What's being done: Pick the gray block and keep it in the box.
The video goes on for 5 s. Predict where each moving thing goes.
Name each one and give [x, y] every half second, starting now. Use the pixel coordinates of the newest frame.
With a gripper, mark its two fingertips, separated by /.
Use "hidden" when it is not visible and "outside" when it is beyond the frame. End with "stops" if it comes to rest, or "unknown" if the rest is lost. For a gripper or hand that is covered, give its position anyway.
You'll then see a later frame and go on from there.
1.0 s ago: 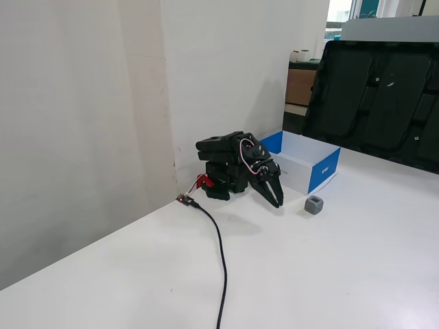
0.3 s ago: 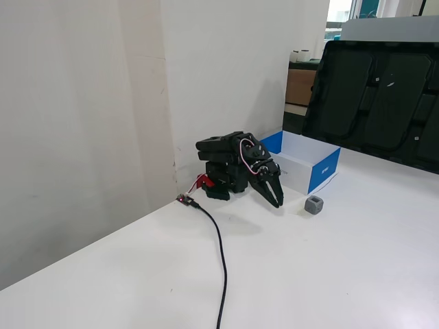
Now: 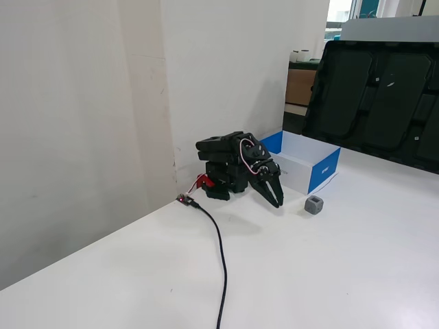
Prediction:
gripper: [281, 208]/[281, 208] [281, 208]/[281, 208] [281, 208]/[281, 208] [283, 206]/[283, 206] [287, 193]/[287, 193] [298, 181]/[298, 181] [309, 181]/[309, 181] [310, 183]/[322, 186] [311, 190]/[326, 197] [309, 198]/[325, 207] [310, 203]/[322, 211]

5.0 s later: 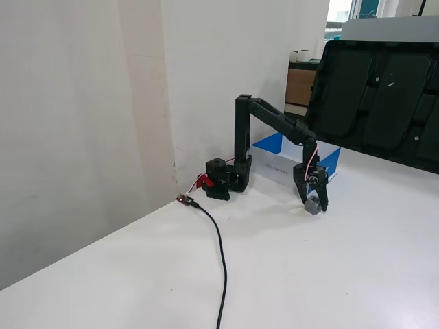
gray block: [313, 205] [310, 204] [325, 180] [324, 147] hidden hidden hidden hidden hidden hidden hidden
gripper: [310, 203]/[322, 211] [310, 203]/[317, 208] [324, 185]/[333, 188] [324, 147]/[334, 147] [306, 141]/[316, 141] [300, 145]/[319, 144] [323, 156]/[324, 156] [308, 193]/[308, 193] [291, 203]/[291, 203] [287, 204]/[287, 204] [285, 204]/[285, 204]

